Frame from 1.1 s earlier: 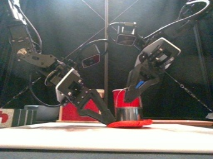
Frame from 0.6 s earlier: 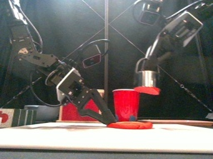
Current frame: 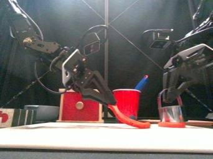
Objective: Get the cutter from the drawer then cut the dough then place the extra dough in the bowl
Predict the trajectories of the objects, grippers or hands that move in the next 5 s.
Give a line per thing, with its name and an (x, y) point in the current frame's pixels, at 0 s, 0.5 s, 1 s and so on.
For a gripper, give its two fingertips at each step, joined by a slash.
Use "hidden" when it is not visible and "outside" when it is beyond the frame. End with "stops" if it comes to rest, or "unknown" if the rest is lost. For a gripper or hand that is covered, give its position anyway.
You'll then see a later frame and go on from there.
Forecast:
red dough ring: (128, 119) (128, 121) (128, 121) (127, 122) (126, 124) (126, 124) (125, 121) (115, 101) (105, 81) (80, 82) (50, 103)
robot's left gripper: (103, 99)/(105, 95) (101, 104)/(103, 101) (102, 103)/(104, 100) (104, 96)/(106, 92) (108, 101)/(110, 97) (107, 116)/(109, 115) (107, 118)/(107, 118) (112, 94)/(113, 91) (96, 63)/(97, 58) (60, 59)/(62, 55) (44, 80)/(49, 74)
robot's right gripper: (170, 92)/(163, 94) (169, 82)/(160, 88) (167, 78)/(158, 86) (159, 69)/(152, 79) (158, 75)/(151, 83) (154, 73)/(148, 81) (154, 73)/(148, 81) (144, 68)/(140, 76) (134, 60)/(131, 69) (128, 59)/(127, 67) (128, 59)/(127, 67)

